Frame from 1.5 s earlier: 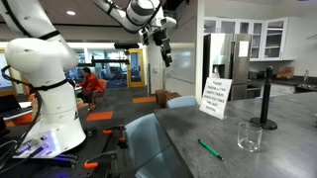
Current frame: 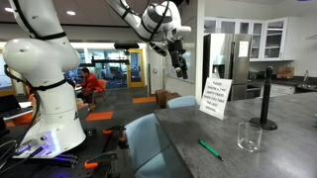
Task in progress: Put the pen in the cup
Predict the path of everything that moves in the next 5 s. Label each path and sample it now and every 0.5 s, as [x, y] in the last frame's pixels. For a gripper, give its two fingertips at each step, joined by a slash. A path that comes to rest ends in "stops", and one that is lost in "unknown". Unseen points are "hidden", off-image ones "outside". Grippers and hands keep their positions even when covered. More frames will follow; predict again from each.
green pen: [211, 150] [211, 150] [211, 150] [211, 150] [211, 150] [211, 150] [211, 149] [221, 137] [236, 120] [249, 108] [257, 107]
gripper: [181, 77]/[186, 79] [199, 108]/[209, 106] [202, 126]/[217, 124] [202, 137]/[217, 134] [198, 142]/[212, 139] [202, 146]/[211, 143] [206, 147]/[208, 146] [214, 135]/[216, 135] [234, 118]/[237, 117] [245, 110]/[246, 109] [254, 110]/[256, 110]

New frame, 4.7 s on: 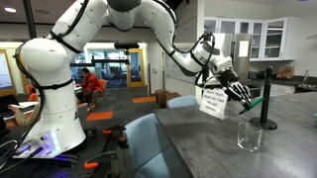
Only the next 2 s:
green pen: [252, 105] [260, 108] [261, 114] [254, 130] [253, 133]
gripper: [249, 108]/[251, 108] [255, 113]/[257, 113] [257, 118]/[258, 118] [253, 119]/[258, 119] [248, 108]/[257, 108]

